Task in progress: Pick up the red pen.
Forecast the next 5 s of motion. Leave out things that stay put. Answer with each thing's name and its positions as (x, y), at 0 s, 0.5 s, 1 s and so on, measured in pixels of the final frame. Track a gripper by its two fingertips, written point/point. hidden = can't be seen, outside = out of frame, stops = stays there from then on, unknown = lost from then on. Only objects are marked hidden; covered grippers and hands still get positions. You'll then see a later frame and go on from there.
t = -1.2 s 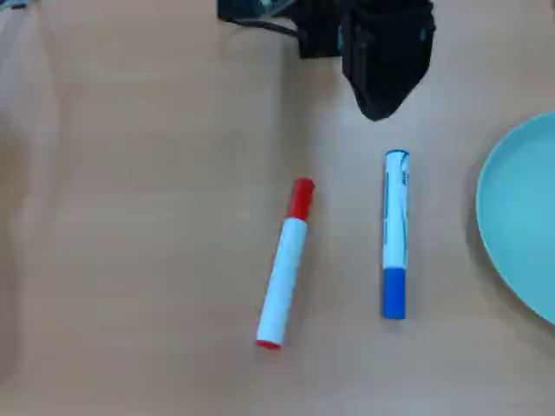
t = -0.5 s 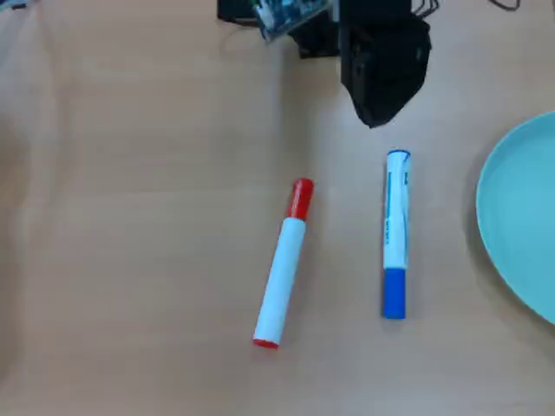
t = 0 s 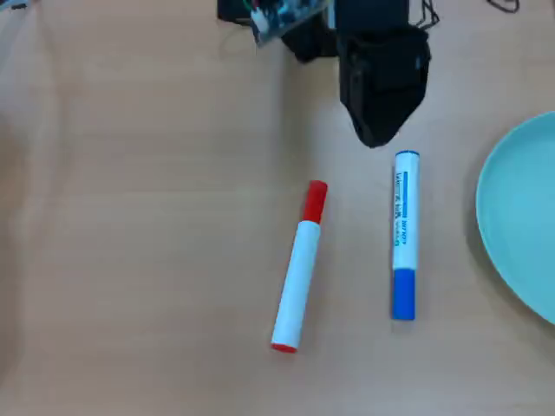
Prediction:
white pen with red cap: (301, 266) (284, 263) (292, 265) (292, 265) (294, 266) (288, 264) (294, 265) (290, 250) (305, 235) (322, 213) (335, 184)
gripper: (379, 157)/(379, 157) (365, 160)/(365, 160) (327, 187)/(318, 186) (322, 234)/(288, 227) (327, 248)/(282, 238) (330, 260)/(282, 249) (328, 270)/(282, 259) (302, 245)/(297, 244) (305, 237)/(301, 236) (334, 216)/(329, 214) (348, 211)/(346, 208)

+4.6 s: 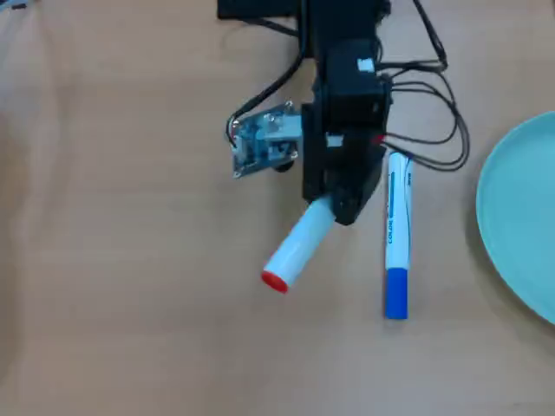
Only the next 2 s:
white pen with red cap: (327, 207) (336, 179) (349, 157) (361, 136) (373, 115)
gripper: (340, 215)/(336, 213) (348, 206)/(346, 202) (365, 163)/(363, 160) (383, 159)/(382, 156) (382, 159)/(381, 156)

